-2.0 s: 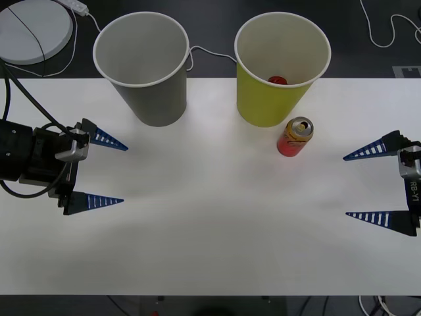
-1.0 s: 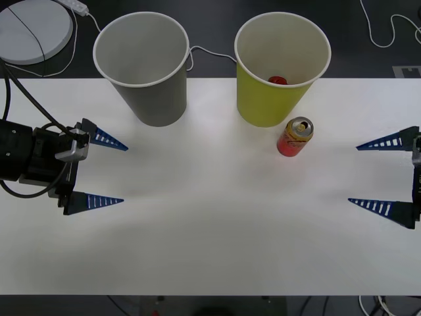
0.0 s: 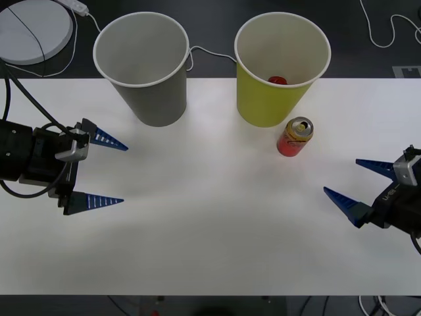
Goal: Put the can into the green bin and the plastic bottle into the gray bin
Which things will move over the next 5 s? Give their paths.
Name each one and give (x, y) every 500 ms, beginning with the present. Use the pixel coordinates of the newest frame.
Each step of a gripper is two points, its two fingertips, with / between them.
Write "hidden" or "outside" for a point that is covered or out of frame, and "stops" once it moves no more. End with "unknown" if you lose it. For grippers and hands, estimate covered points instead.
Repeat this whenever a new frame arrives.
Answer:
red and gold Coca-Cola can: (295, 137) (295, 137) (295, 137) (295, 137) (295, 137) (295, 137) (295, 137) (294, 137) (291, 132) (300, 136) (309, 141)
robot's right gripper: (327, 190)/(356, 163) (316, 182)/(353, 165) (301, 178)/(340, 166) (292, 172)/(329, 162) (284, 162)/(321, 153) (273, 150)/(310, 142) (268, 141)/(305, 133) (267, 133)/(303, 126) (277, 130)/(292, 127) (284, 133)/(292, 130) (297, 141)/(306, 137)

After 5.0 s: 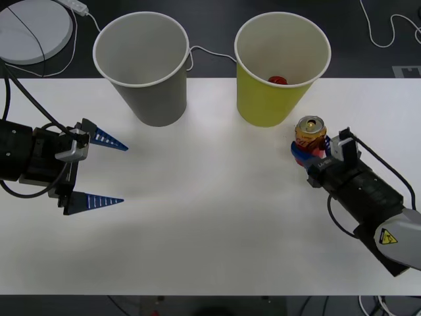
red and gold Coca-Cola can: (309, 141) (335, 133) (361, 124) (380, 110) (367, 72) (354, 38) (322, 48) (291, 58) (261, 70) stops
robot's right gripper: (297, 141)/(306, 137) (319, 141)/(326, 134) (344, 137)/(351, 129) (370, 120)/(378, 112) (379, 91)/(385, 82) (335, 51)/(342, 42) (298, 37)/(305, 29) (286, 35)/(296, 24) (286, 45)/(313, 10) (311, 61)/(334, 21) (335, 105)/(353, 59)

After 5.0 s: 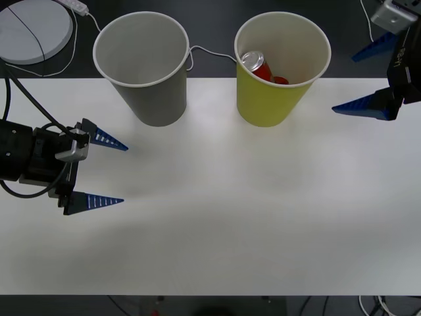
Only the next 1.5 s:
robot's right gripper: (335, 105)/(353, 59) (348, 156)/(351, 105) (356, 177)/(352, 125) (365, 184)/(363, 133)

